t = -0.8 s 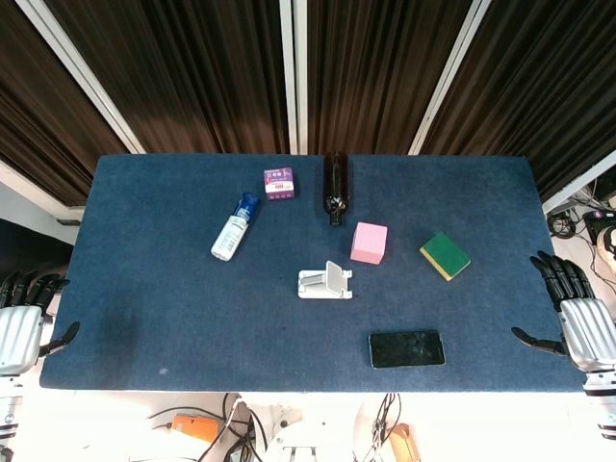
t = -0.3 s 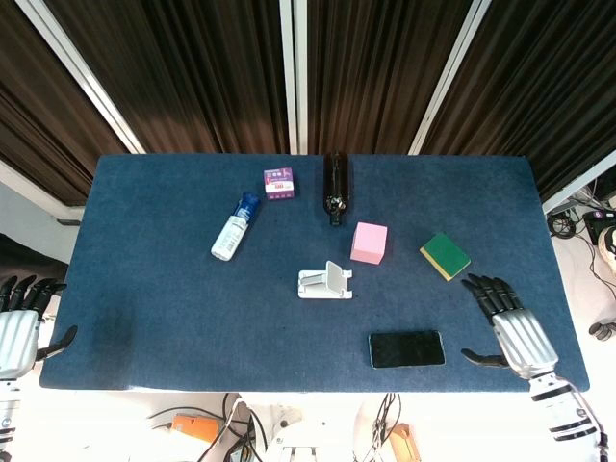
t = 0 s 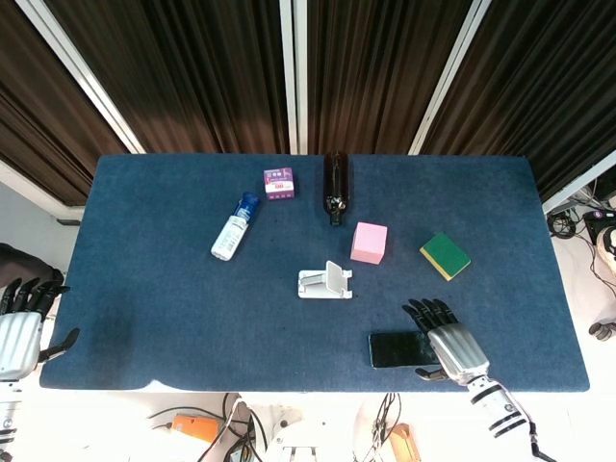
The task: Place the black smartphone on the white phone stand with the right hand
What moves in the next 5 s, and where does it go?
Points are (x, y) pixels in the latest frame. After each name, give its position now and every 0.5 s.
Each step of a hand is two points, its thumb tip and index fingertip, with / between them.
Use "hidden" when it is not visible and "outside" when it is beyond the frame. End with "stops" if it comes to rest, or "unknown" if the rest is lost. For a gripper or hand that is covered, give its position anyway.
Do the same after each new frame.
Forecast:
black smartphone: (406, 349) (406, 349) (406, 349) (404, 347) (400, 340) (390, 325) (365, 292) (340, 270) (332, 267) stops
right robot hand: (416, 371)/(402, 306) (403, 379)/(387, 326) (397, 373)/(385, 324) (391, 366)/(382, 322) (386, 360)/(378, 318) (378, 345)/(371, 304) (355, 312)/(349, 268) (332, 292)/(327, 248) (324, 288)/(321, 245) stops

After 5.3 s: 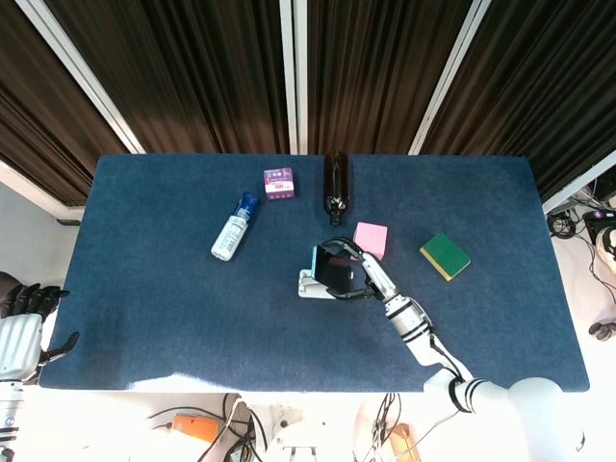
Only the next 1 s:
right robot hand: (327, 290)/(322, 244) (348, 294)/(351, 226) (450, 296)/(456, 231)

